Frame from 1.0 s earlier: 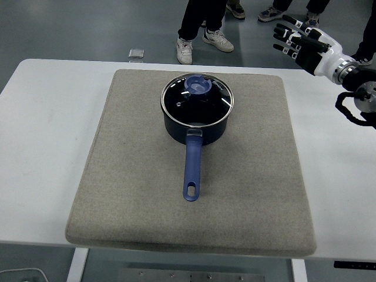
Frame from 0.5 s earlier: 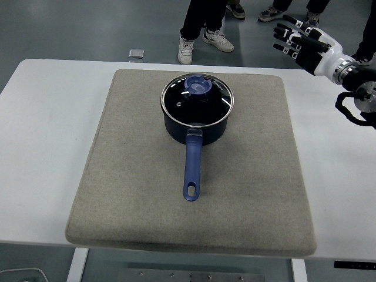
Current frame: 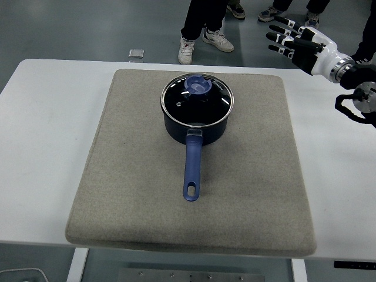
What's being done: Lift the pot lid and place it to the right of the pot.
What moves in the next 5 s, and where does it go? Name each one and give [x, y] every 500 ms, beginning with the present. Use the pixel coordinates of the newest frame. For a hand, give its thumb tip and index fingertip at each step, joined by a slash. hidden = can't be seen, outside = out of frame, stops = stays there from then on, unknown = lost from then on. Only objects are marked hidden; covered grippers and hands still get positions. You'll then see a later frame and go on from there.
black and white robot hand: [283, 42]/[275, 18] [258, 53]/[262, 27] [235, 53]/[233, 18] [219, 74]/[206, 36] [207, 97]/[177, 67] [208, 99]/[177, 72] [210, 102]/[180, 78] [208, 99]/[181, 81] [207, 98]/[183, 81] [207, 98]/[185, 81] [208, 94]/[186, 78]

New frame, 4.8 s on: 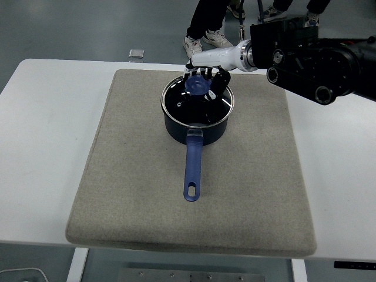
glass pot lid with blue knob: [197, 99] [199, 92] [229, 81] [253, 78] [263, 87] [269, 98] [266, 108] [264, 112] stops
black and white robot hand: [207, 98]/[185, 82] [209, 90]/[187, 73] [236, 79]/[218, 62] [260, 77]/[244, 60] [270, 86]/[254, 69] [275, 98]/[260, 81] [272, 108]/[257, 88] [262, 107]/[247, 81] [244, 90]/[235, 59] [243, 63]/[241, 36] [268, 45]/[254, 25]

